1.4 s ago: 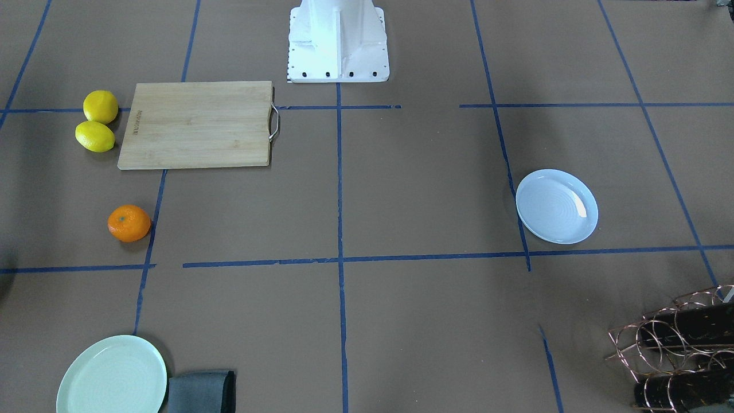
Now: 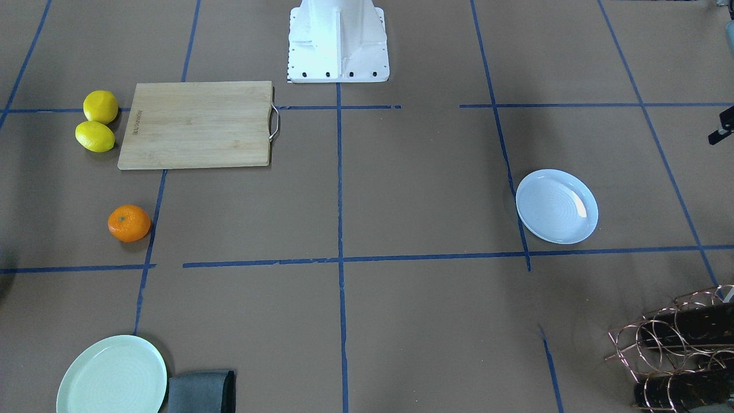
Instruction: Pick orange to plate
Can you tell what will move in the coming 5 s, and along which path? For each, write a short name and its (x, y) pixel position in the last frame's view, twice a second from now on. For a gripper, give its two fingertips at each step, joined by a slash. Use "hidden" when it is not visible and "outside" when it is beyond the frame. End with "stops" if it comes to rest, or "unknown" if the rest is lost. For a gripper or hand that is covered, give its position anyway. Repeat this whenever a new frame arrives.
pale blue plate: (556, 206) (556, 206) (556, 206) (556, 206) (551, 199) (486, 191) (405, 184) (352, 181) (345, 185) (339, 189) (338, 189)
robot's left gripper: outside/(711, 142) (660, 177)/(623, 172) (622, 194)/(587, 191) (605, 197)/(576, 195) (590, 200)/(576, 199) (553, 197)/(552, 197) (458, 187)/(457, 187) (382, 183)/(381, 183) (378, 188)/(376, 187) (379, 180)/(351, 172) (380, 174)/(345, 165)
robot's right gripper: outside outside outside outside outside outside outside outside outside (23, 162)/outside (103, 188)/(60, 190)

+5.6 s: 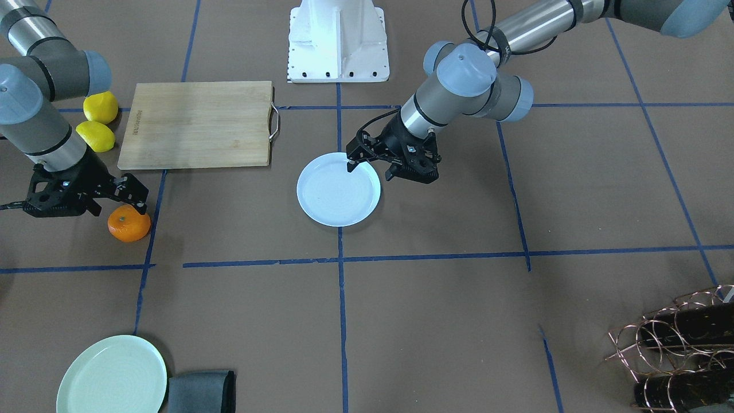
orange: (128, 223) (128, 223) (128, 223) (154, 221) (188, 217) (284, 193) (330, 186) (335, 188) stops
robot's left gripper: (384, 177)/(349, 168) (387, 177)/(351, 168) (386, 177)/(351, 168) (386, 176)/(351, 167) (400, 161)/(365, 149) (453, 161)/(417, 148) (482, 160)/(447, 146) (484, 160)/(449, 147) (485, 159)/(449, 145) (541, 171)/(503, 156) (680, 181)/(632, 164)
robot's right gripper: (143, 212)/(101, 214) (151, 219)/(109, 221) (151, 222)/(109, 223) (152, 223)/(118, 225) (209, 217)/(175, 219) (314, 188)/(282, 191) (353, 189)/(321, 190) (354, 190)/(323, 191) (356, 183)/(317, 185) (244, 159)/(202, 163) (41, 173)/outside

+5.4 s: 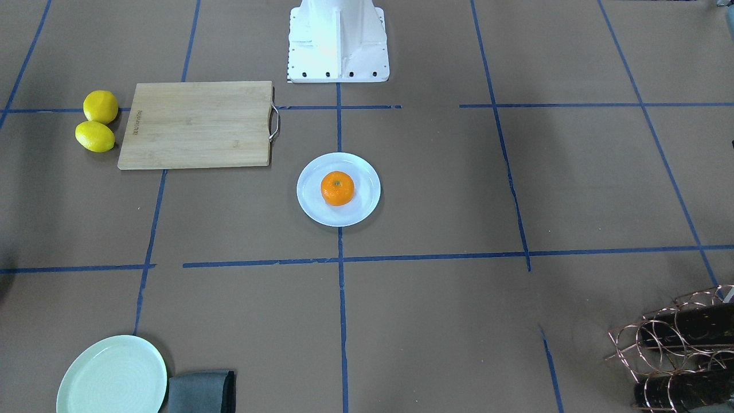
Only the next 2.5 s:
robot's left gripper: outside/(733, 148) outside outside outside/(722, 117) outside/(724, 121) outside/(727, 131)

